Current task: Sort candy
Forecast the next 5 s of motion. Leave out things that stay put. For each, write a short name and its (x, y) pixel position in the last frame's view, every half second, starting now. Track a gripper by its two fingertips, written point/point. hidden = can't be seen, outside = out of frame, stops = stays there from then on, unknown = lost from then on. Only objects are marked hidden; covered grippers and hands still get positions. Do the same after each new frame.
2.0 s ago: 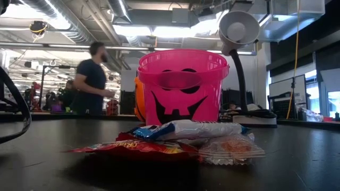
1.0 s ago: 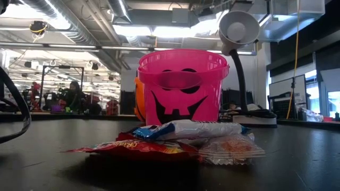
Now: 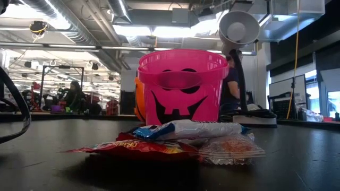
white and blue Hershey's bar: (191, 131) (191, 131) (191, 131) (191, 131) (191, 131) (191, 131) (191, 131) (191, 131) (191, 128) (189, 127) (186, 125)
orange candy in clear wrapper: (232, 150) (232, 150) (232, 150) (232, 150) (232, 150) (232, 150) (232, 150) (232, 150) (231, 149) (239, 151) (244, 149)
black robot gripper: outside outside outside outside outside outside (214, 12)/(211, 29) (206, 59)/(198, 86) (196, 111)/(193, 120) (198, 136)/(197, 131) (197, 144)/(199, 136)

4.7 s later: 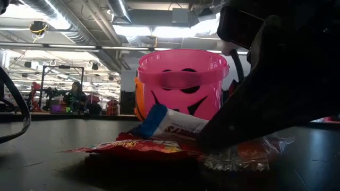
white and blue Hershey's bar: (188, 127) (185, 124) (182, 122) (176, 120) (167, 102) (157, 62) (147, 21) hidden hidden hidden hidden
orange candy in clear wrapper: (244, 152) (244, 148) (246, 145) (252, 148) (259, 152) (264, 154) (268, 156) stops
black robot gripper: (198, 143)/(199, 135) (197, 144)/(199, 137) (196, 145)/(198, 139) (193, 141)/(196, 136) (188, 114)/(191, 110) (181, 62)/(184, 60) (174, 10)/(177, 10) outside outside outside outside

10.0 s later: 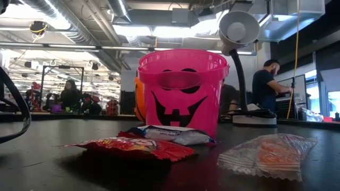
black robot gripper: outside outside (236, 3)/(238, 7) (231, 13)/(234, 19) (226, 18)/(228, 23) (228, 17)/(231, 22) (229, 16)/(232, 21) (231, 17)/(233, 22) (230, 15)/(232, 21) outside outside

